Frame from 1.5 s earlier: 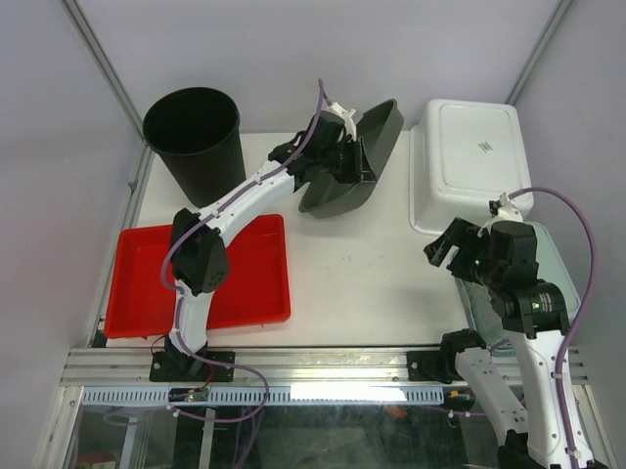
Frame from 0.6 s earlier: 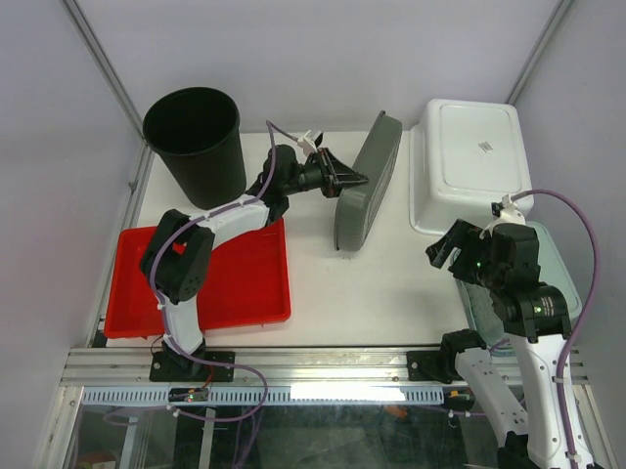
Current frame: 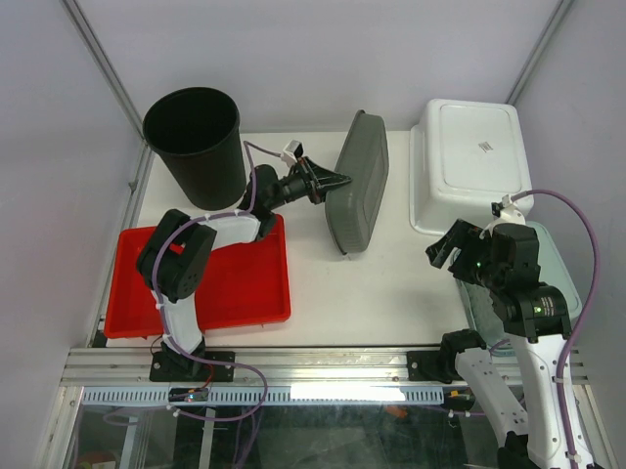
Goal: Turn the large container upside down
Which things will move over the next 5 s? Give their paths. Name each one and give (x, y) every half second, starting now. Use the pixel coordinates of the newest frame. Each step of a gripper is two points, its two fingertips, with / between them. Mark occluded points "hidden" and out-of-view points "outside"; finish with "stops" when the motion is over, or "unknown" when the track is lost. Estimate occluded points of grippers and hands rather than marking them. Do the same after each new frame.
dark gray tub: (358, 182) (359, 186) (359, 191) (360, 194) (362, 198) (362, 205) stops
robot's left gripper: (351, 180)/(351, 178) (342, 191)/(343, 185) (332, 212)/(342, 195) (320, 217)/(339, 200) (321, 218)/(348, 210) (314, 221)/(344, 219) (290, 179)/(325, 177) (249, 174)/(287, 168) (249, 185)/(286, 180) (255, 190)/(292, 186) (251, 196)/(288, 191)
robot's right gripper: (429, 249)/(457, 260) (429, 249)/(457, 260) (429, 249)/(457, 260) (428, 249)/(456, 260) (426, 249)/(454, 260) (419, 241)/(447, 252) (346, 263)/(376, 262) (315, 257)/(340, 257) (348, 260)/(372, 262) (358, 257)/(386, 259) (324, 267)/(344, 265)

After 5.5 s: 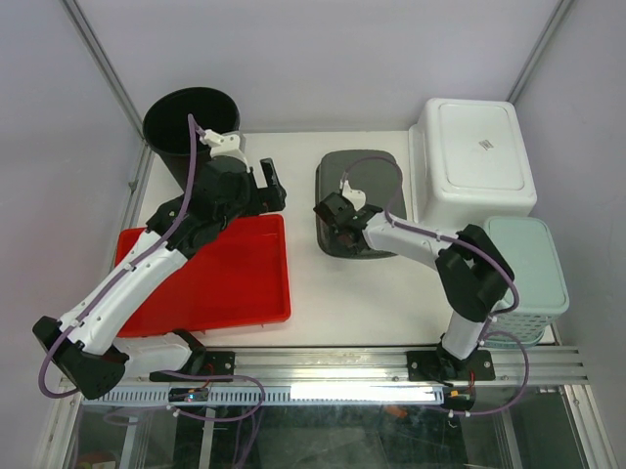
dark gray tub: (361, 203) (365, 181) (366, 174) stops
red plastic tray: (199, 276) (199, 276) (199, 276) (199, 276) (216, 265) (251, 246) (302, 234) (343, 229) (349, 241) (334, 251) (341, 246)
robot's left gripper: (247, 198)/(284, 192) (249, 212)/(285, 208) (256, 260)/(290, 257) (280, 267)/(290, 266) (297, 260)/(300, 260) (318, 230)/(322, 229) (340, 193)/(342, 191) (354, 183)/(355, 180) (352, 202)/(351, 199) (303, 214)/(301, 211) (297, 222)/(297, 219)
robot's right gripper: (336, 248)/(343, 249) (337, 212)/(346, 214) (344, 222)/(373, 225) (377, 233)/(406, 240) (385, 228)/(416, 235) (404, 210)/(437, 218) (425, 177)/(461, 188) (437, 172)/(472, 185) (439, 173)/(474, 185) (423, 181)/(457, 191) (414, 190)/(448, 200)

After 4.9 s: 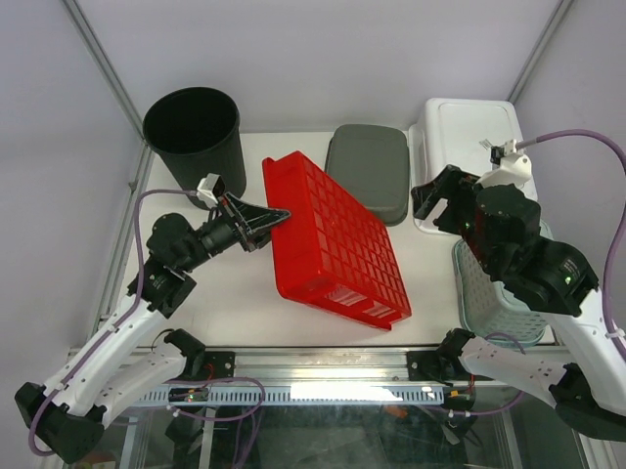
red plastic tray: (335, 243) (358, 253) (362, 270) (359, 292) (359, 295) (359, 295) (359, 295) (358, 295) (357, 294) (344, 283) (343, 278)
robot's left gripper: (292, 216)/(292, 213) (301, 243)/(301, 240) (282, 263)/(288, 258) (254, 269)/(280, 255) (226, 196)/(259, 185) (219, 173)/(256, 167) (212, 173)/(249, 168) (214, 177)/(250, 171) (212, 179)/(248, 173) (211, 175)/(247, 169) (215, 146)/(253, 137)
robot's right gripper: (415, 188)/(449, 197) (409, 197)/(443, 206) (396, 213)/(429, 221) (389, 223)/(422, 230) (360, 259)/(390, 262) (337, 273)/(361, 271) (316, 306)/(324, 301) (313, 301)/(317, 299) (315, 302)/(317, 301) (300, 280)/(300, 280) (297, 261)/(313, 261)

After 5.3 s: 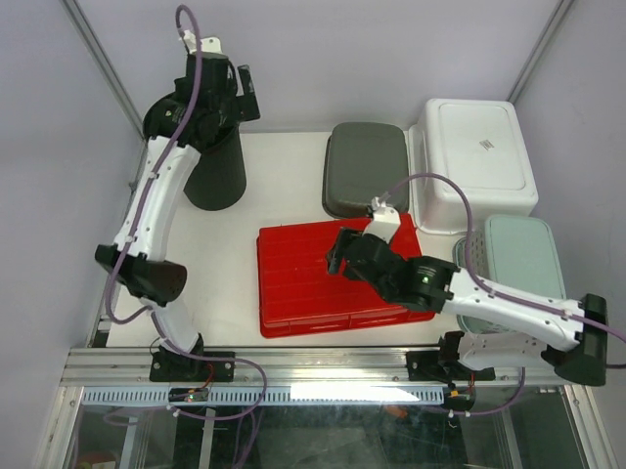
large black bucket: (199, 149) (199, 149) (201, 151) (213, 152) (233, 149) (243, 172) (252, 182) (253, 183) (247, 184) (255, 179) (262, 172)
robot's left gripper: (211, 116)/(250, 108) (222, 139)/(253, 137) (228, 139)/(255, 137) (243, 135)/(245, 135) (233, 104)/(234, 103) (208, 140)/(209, 139) (212, 168)/(216, 152) (198, 173)/(212, 155) (195, 167)/(198, 165) (206, 160)/(207, 158) (218, 151)/(219, 149)
robot's right gripper: (327, 253)/(354, 256) (335, 251)/(366, 252) (333, 252)/(364, 253) (333, 252)/(363, 253) (332, 254)/(362, 254) (337, 255)/(367, 257) stops

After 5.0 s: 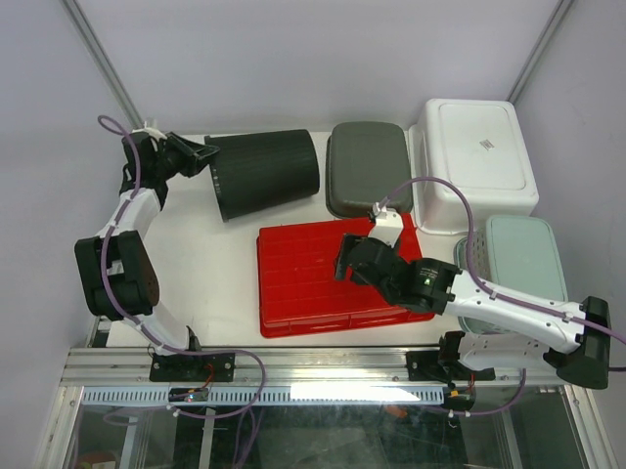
large black bucket: (262, 172) (250, 172) (238, 172) (227, 171) (229, 174) (233, 170) (246, 162) (249, 159) (237, 171) (232, 176) (232, 176)
robot's left gripper: (216, 152)/(216, 150) (192, 164)/(192, 162) (175, 178)/(175, 177) (175, 187)/(176, 185) (177, 193)/(177, 191) (187, 203)/(187, 201) (204, 199)/(203, 198) (198, 184)/(197, 182) (198, 208)/(196, 193) (180, 201)/(185, 176) (150, 195)/(171, 171)
robot's right gripper: (336, 260)/(365, 261) (333, 261)/(362, 261) (328, 259)/(357, 259) (325, 260)/(354, 259) (325, 260)/(354, 260) (323, 259)/(352, 259) (323, 260)/(352, 259) (327, 260)/(356, 259) (330, 259)/(359, 259) (333, 257)/(364, 258) (352, 230)/(389, 234)

